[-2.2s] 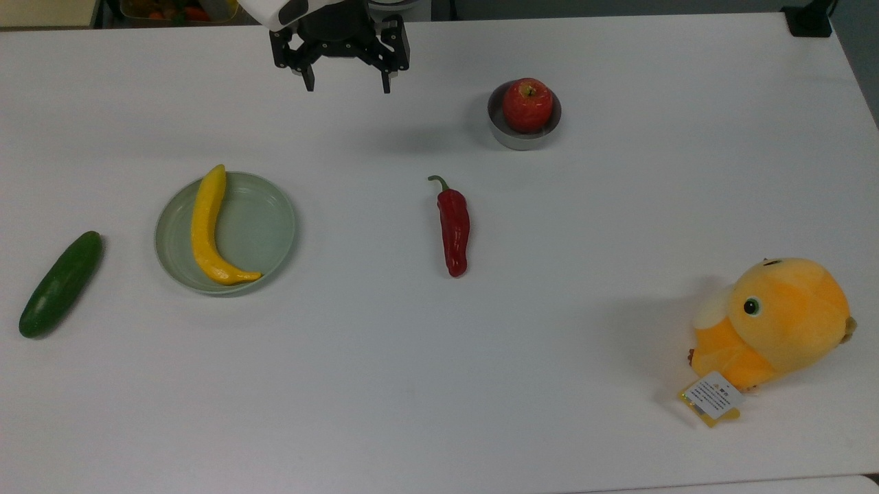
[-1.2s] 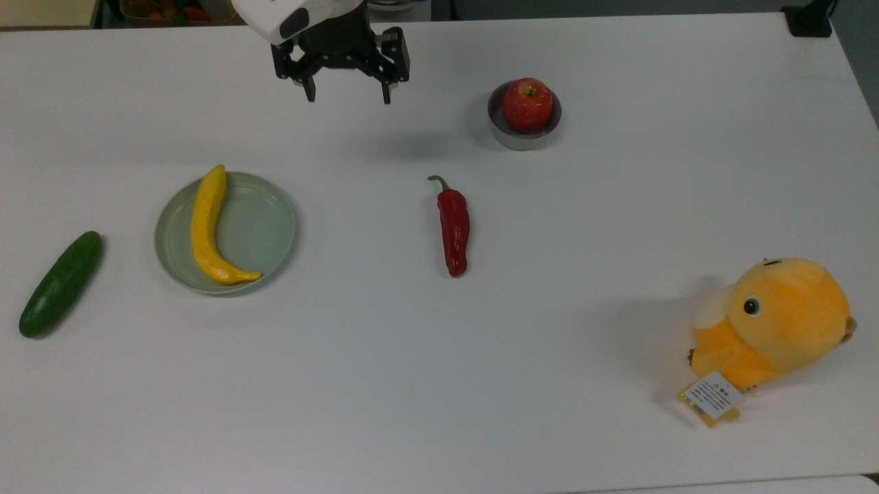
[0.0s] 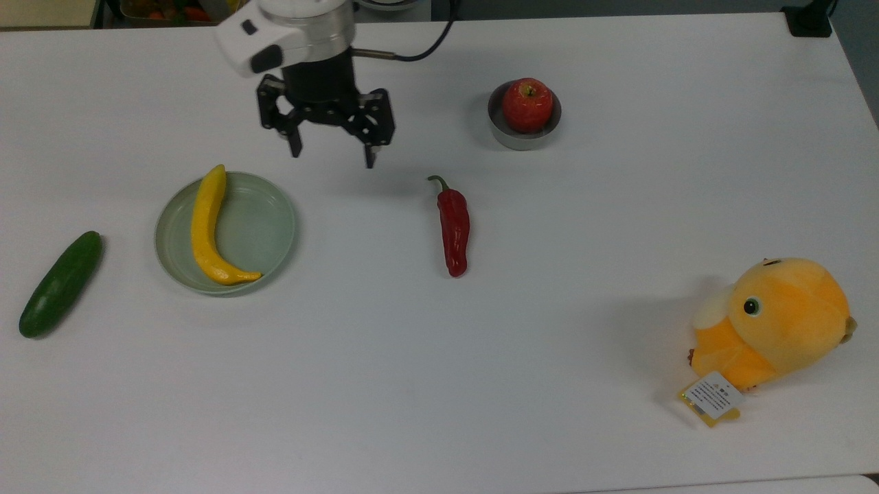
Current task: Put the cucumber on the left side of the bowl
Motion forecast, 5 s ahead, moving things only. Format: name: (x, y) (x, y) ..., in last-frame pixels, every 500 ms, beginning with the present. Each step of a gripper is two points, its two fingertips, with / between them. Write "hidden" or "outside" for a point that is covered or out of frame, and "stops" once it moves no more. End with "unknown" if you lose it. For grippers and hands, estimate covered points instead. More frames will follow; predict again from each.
green cucumber: (60, 284) (60, 284) (60, 284) (60, 284) (60, 284) (56, 285) (47, 288) (37, 286) (93, 245) (215, 194) (354, 181)
gripper: (299, 153)/(367, 162) (169, 174)/(230, 196) (81, 176)/(135, 206) (49, 218)/(99, 250) (44, 244)/(93, 276) (56, 254)/(92, 278) (64, 262)/(88, 277) (42, 257)/(67, 274) (106, 216)/(135, 231) (222, 152)/(253, 163) (352, 150)/(384, 160)

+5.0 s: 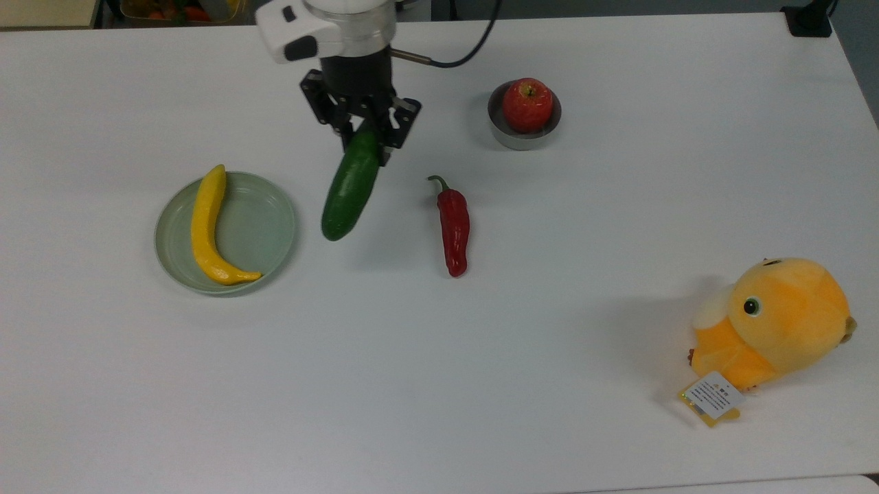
green cucumber: (352, 181) (454, 158) (535, 135) (569, 125) (583, 123) stops
gripper: (350, 150)/(381, 160) (450, 126)/(482, 135) (529, 105)/(561, 110) (563, 94)/(593, 97) (578, 93)/(606, 93) (576, 91)/(603, 90) (562, 90)/(611, 87) (567, 87)/(621, 84) (552, 95)/(614, 96) (422, 108)/(486, 118) (341, 104)/(406, 119)

